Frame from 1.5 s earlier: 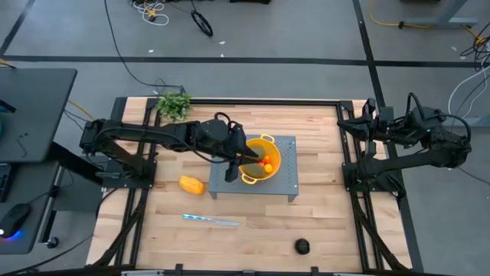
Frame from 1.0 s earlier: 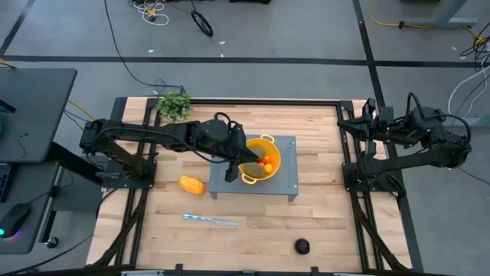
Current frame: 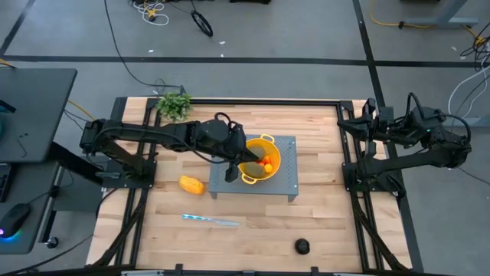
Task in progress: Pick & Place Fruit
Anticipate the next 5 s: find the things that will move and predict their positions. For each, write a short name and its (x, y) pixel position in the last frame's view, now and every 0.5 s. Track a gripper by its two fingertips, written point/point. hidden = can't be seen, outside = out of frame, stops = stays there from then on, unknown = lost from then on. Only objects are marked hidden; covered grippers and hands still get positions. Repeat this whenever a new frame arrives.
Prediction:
robot's left gripper: (258, 158)/(258, 159) (251, 155)/(251, 155) (248, 154)/(248, 154) (232, 152)/(232, 152) (224, 144)/(224, 144) (227, 154)/(227, 154) (213, 151)/(213, 151) (195, 140)/(195, 140) (185, 135)/(185, 136) (185, 142)/(185, 143) (174, 138)/(173, 138)

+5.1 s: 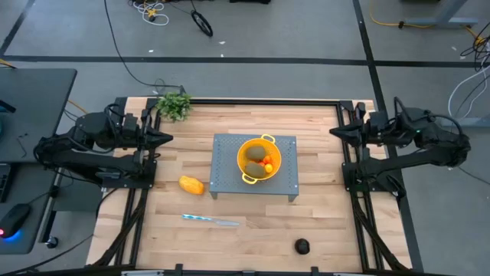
robot's right gripper: (329, 132)/(329, 132) (309, 147)/(309, 147) (308, 161)/(308, 161) (302, 193)/(302, 193) (297, 203)/(297, 203) (295, 225)/(295, 225) (294, 233)/(293, 233) (299, 236)/(297, 233) (305, 241)/(294, 225) (308, 239)/(296, 223) (311, 246)/(297, 232)

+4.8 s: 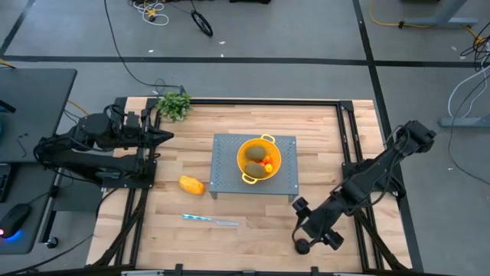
robot's right gripper: (310, 244)/(297, 229) (310, 248)/(296, 234) (311, 252)/(296, 237) (312, 256)/(297, 242) (306, 259)/(292, 245) (308, 260)/(293, 241) (307, 256)/(292, 238) (308, 258)/(293, 240) (306, 260)/(291, 243) (308, 257)/(294, 240) (308, 255)/(295, 238)

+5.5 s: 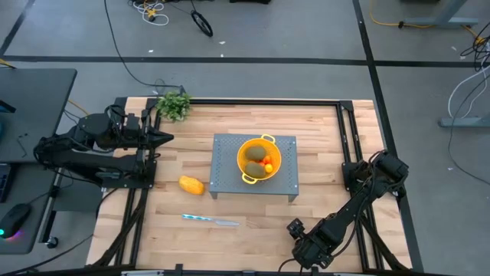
dark round fruit: hidden hidden hidden hidden (301, 248) (298, 248) (295, 243) (292, 237) (282, 225) (275, 205) (275, 176)
robot's right gripper: (309, 255)/(296, 240) (308, 255)/(296, 241) (308, 254)/(297, 241) (308, 255)/(297, 242) (307, 258)/(295, 245) (303, 258)/(291, 244) (304, 257)/(292, 242) (297, 247)/(287, 231) (290, 240)/(281, 224) (273, 215)/(269, 197) (275, 181)/(276, 162)

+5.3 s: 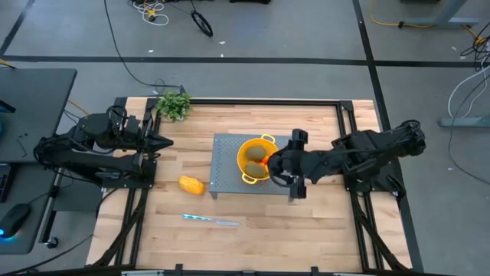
dark round fruit: (276, 164) (284, 143) (300, 130) (306, 131) (296, 149) (288, 150) (278, 148) (269, 148) (264, 156) stops
robot's right gripper: (275, 173)/(276, 154) (282, 152)/(285, 134) (298, 134)/(303, 116) (306, 136)/(310, 118) (291, 160)/(293, 144) (284, 159)/(287, 143) (268, 152)/(271, 136) (266, 155)/(269, 139) (260, 165)/(262, 150) stops

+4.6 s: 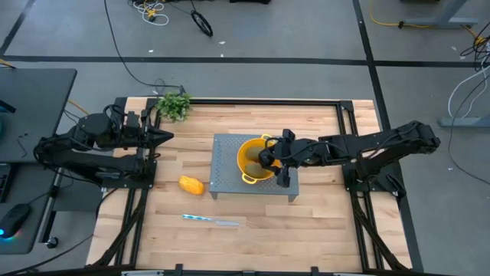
robot's right gripper: (263, 166)/(265, 150) (262, 166)/(264, 149) (262, 166)/(264, 149) (262, 165)/(264, 146) (264, 167)/(265, 152) (276, 148)/(277, 141) (282, 151)/(282, 147) (290, 151)/(289, 149) (318, 137)/(318, 136) (326, 131)/(326, 130) (311, 135)/(311, 134)

